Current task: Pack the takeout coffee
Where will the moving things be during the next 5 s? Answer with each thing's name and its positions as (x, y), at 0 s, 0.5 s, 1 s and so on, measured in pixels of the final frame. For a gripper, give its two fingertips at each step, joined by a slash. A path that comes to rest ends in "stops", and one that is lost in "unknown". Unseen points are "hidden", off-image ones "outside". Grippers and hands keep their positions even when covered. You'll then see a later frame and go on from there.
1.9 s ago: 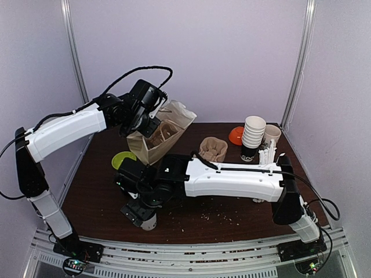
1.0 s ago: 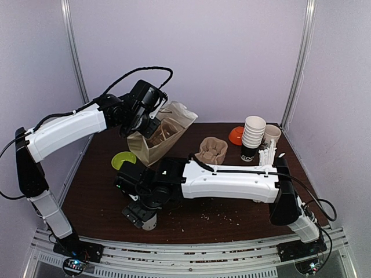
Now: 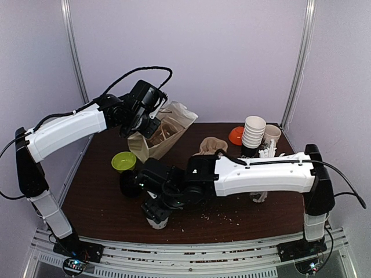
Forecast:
white paper bag: (161, 133) (161, 134) (164, 135) (165, 136) (165, 137) (165, 138) (168, 140) (168, 143) (168, 146) (170, 149) (171, 150)
white coffee cup with black lid: (157, 215) (181, 193) (208, 143) (221, 111) (205, 114) (192, 121) (186, 129) (185, 133) (185, 133) (180, 127) (175, 128)
brown cardboard cup tray: (159, 140) (159, 140) (161, 140) (164, 145) (165, 147) (165, 149) (168, 154) (166, 152) (163, 151) (166, 157) (167, 160)
robot's left gripper: (148, 123)/(148, 123) (148, 123)/(148, 123) (151, 124)/(151, 124) (154, 124)/(154, 124) (155, 124)/(155, 125) (157, 125)/(157, 125) (158, 125)/(158, 125) (159, 132)/(159, 132) (154, 132)/(154, 132) (156, 136)/(156, 136) (157, 136)/(157, 136)
robot's right gripper: (148, 211)/(163, 196) (179, 195)/(196, 182) (213, 141)/(233, 132) (225, 110)/(247, 105) (203, 116)/(226, 110) (189, 122)/(211, 116) (181, 132)/(202, 126) (182, 140)/(202, 132) (181, 134)/(200, 127) (178, 135)/(196, 129) (172, 122)/(190, 116)

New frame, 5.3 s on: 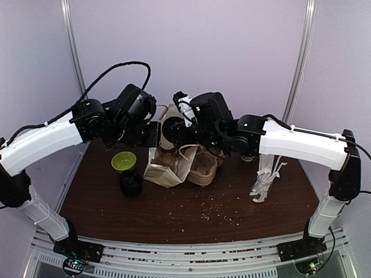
white paper bag: (170, 150) (170, 151) (171, 153) (174, 158) (172, 162) (169, 168) (165, 177) (166, 179) (167, 177) (168, 180) (173, 181)
white coffee cup with black lid: (173, 131) (173, 134) (178, 135) (180, 146) (181, 148) (180, 152) (176, 160) (175, 166) (172, 168) (175, 170) (181, 170)
brown cardboard cup tray: (167, 161) (167, 162) (167, 165) (169, 172) (167, 174) (164, 179) (159, 186) (159, 187) (159, 188) (159, 189) (162, 190)
robot's left gripper: (157, 137)/(157, 137) (158, 138)/(158, 138) (156, 143)/(156, 143) (161, 151)/(161, 151) (158, 152)/(158, 152) (150, 160)/(150, 160) (152, 166)/(152, 166) (152, 167)/(152, 167) (152, 167)/(152, 167) (154, 169)/(154, 169) (161, 168)/(161, 168)
robot's right gripper: (169, 132)/(187, 124) (168, 136)/(185, 127) (176, 129)/(194, 121) (177, 148)/(194, 136) (184, 167)/(198, 151) (179, 151)/(196, 134) (175, 165)/(190, 146) (170, 174)/(184, 155) (169, 173)/(183, 156) (170, 175)/(184, 159) (177, 169)/(193, 153)

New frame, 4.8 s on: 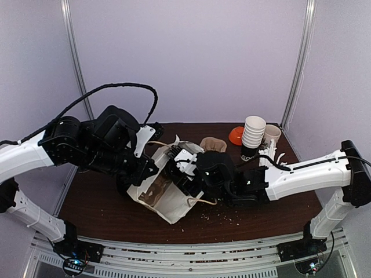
white paper bag: (168, 182) (180, 180) (177, 177) (170, 174) (163, 172) (166, 172) (168, 178) (168, 181) (168, 184) (167, 187) (165, 190)
white coffee cup with black lid: (177, 172) (188, 166) (187, 165) (182, 158) (176, 151) (176, 134) (177, 131) (174, 143) (171, 157) (167, 166) (168, 173)
brown cardboard cup tray: (158, 189) (168, 190) (168, 189) (165, 184) (163, 179) (169, 176) (171, 182) (170, 187) (168, 191) (166, 196) (164, 200)
robot's left gripper: (156, 171)/(157, 171) (170, 167)/(170, 167) (166, 169)/(166, 169) (159, 169)/(159, 169) (152, 164)/(153, 164) (152, 159)/(153, 159) (155, 165)/(156, 165) (156, 167)/(156, 167) (155, 168)/(155, 168) (152, 172)/(153, 172) (151, 173)/(151, 173)
robot's right gripper: (173, 175)/(187, 159) (183, 169)/(199, 152) (185, 172)/(200, 155) (182, 176)/(196, 157) (172, 159)/(187, 141) (171, 138)/(187, 120) (174, 128)/(189, 111) (182, 149)/(194, 131) (171, 164)/(181, 147) (164, 167)/(174, 151) (165, 176)/(175, 160)

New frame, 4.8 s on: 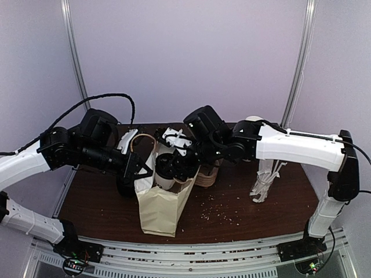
white paper bag: (166, 190) (165, 190) (165, 191) (164, 192) (164, 192) (167, 192) (172, 191) (180, 197) (183, 199) (184, 199) (179, 198)
white coffee cup with black lid: (167, 170) (169, 177) (169, 181) (168, 183) (167, 183) (171, 183) (178, 184) (187, 184) (191, 188) (191, 190) (182, 187)
brown cardboard cup tray: (164, 200) hidden hidden hidden hidden hidden (171, 204) (175, 203) (175, 202) (173, 200) (169, 200)
robot's left gripper: (151, 174)/(152, 174) (150, 174)/(150, 174) (150, 174)/(151, 174) (151, 175)/(151, 175) (150, 175)/(151, 175) (150, 174)/(150, 174) (150, 173)/(150, 173) (158, 184)/(158, 184) (161, 190)/(162, 191) (161, 192)/(162, 192) (157, 190)/(157, 190)
robot's right gripper: (164, 173)/(173, 157) (166, 179)/(175, 163) (167, 184)/(175, 167) (166, 185)/(175, 169) (163, 185)/(172, 170) (166, 185)/(176, 170) (175, 186)/(186, 169) (184, 189)/(195, 170) (192, 195)/(205, 175) (190, 199)/(203, 179) (181, 200)/(195, 180)

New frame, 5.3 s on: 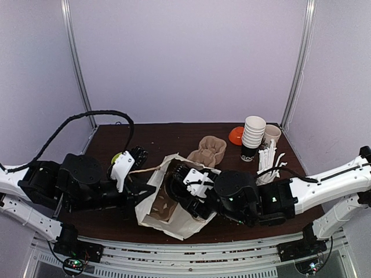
white paper bag: (177, 197) (170, 196) (168, 204) (167, 203) (166, 201) (163, 201) (161, 203) (163, 202) (162, 202) (160, 203) (159, 205)
white coffee cup with black lid: (178, 186) (176, 182) (178, 189) (184, 175) (191, 161) (194, 156) (194, 160) (196, 159) (191, 173) (184, 181) (178, 180)
brown cardboard cup tray: (166, 200) (166, 206) (160, 212) (161, 209) (162, 205) (161, 203) (159, 203) (162, 203) (162, 204) (161, 206) (159, 208)
robot's left gripper: (154, 188)/(154, 188) (144, 188)/(144, 188) (144, 197)/(144, 198) (146, 199)/(146, 199) (146, 198)/(146, 198) (148, 199)/(148, 199) (147, 199)/(148, 199) (147, 199)/(147, 199) (148, 199)/(148, 199) stops
robot's right gripper: (175, 195)/(189, 176) (173, 190)/(187, 168) (175, 198)/(187, 177) (172, 189)/(185, 168) (188, 172)/(202, 151) (200, 159)/(214, 139) (193, 171)/(205, 150) (206, 159)/(216, 138) (205, 171)/(212, 149) (189, 184)/(197, 163) (179, 185)/(188, 166)

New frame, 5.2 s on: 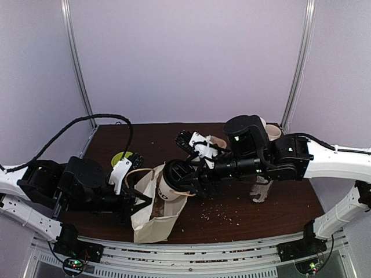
white paper bag: (158, 206) (161, 202) (170, 190) (176, 185) (181, 188) (177, 195) (173, 197) (169, 198) (164, 198) (164, 195) (164, 193)
white coffee cup with black lid: (176, 180) (171, 181) (175, 183) (177, 185) (180, 181) (179, 182) (177, 183) (173, 185) (169, 188) (168, 191) (168, 192)
brown cardboard cup tray: (158, 209) (158, 209) hidden (172, 202) (174, 203) (172, 204) (169, 205) (165, 205) (161, 207) stops
robot's left gripper: (150, 201)/(150, 201) (151, 197)/(151, 197) (156, 180)/(156, 180) (156, 177)/(156, 177) (162, 182)/(162, 182) (156, 192)/(156, 193) (156, 193)/(157, 193) (155, 194)/(156, 194) (151, 192)/(155, 195) (138, 179)/(152, 192) (115, 171)/(131, 175)
robot's right gripper: (176, 183)/(185, 164) (171, 182)/(178, 162) (176, 183)/(183, 163) (178, 187)/(184, 167) (176, 183)/(186, 164) (178, 188)/(188, 169) (174, 189)/(185, 171) (166, 194)/(176, 176) (163, 195)/(173, 178) stops

